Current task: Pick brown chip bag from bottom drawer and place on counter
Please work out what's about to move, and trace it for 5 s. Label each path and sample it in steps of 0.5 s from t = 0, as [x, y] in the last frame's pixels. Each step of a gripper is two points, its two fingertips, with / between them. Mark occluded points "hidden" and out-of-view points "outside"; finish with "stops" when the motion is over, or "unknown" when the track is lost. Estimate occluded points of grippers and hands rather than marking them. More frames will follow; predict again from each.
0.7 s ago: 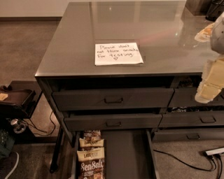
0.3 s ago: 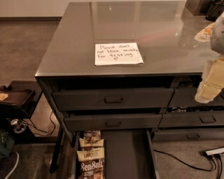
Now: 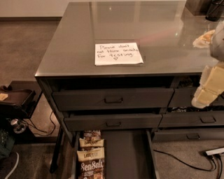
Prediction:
robot gripper with cream fingers: [194, 44]/[195, 105] [172, 68]/[168, 131] [151, 88]/[144, 149] [137, 101]/[129, 159] [134, 105]/[129, 163] [119, 118]/[123, 169] [113, 125]/[119, 170] [111, 129]/[117, 171] [109, 133]/[114, 173] [106, 139]/[108, 176] [104, 143]/[105, 178]

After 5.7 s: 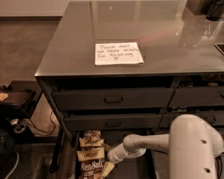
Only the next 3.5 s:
brown Sea Salt chip bag: [91, 166] [91, 166] [91, 166] [92, 166] [93, 166] [95, 165] [100, 163] [104, 161]
robot gripper with cream fingers: [101, 144]/[103, 176] [100, 145]/[100, 175] [99, 145]/[98, 173] [99, 150]/[98, 170] [99, 154]/[98, 167] [101, 156]/[100, 163] [106, 154]/[104, 160] [109, 152]/[107, 158]

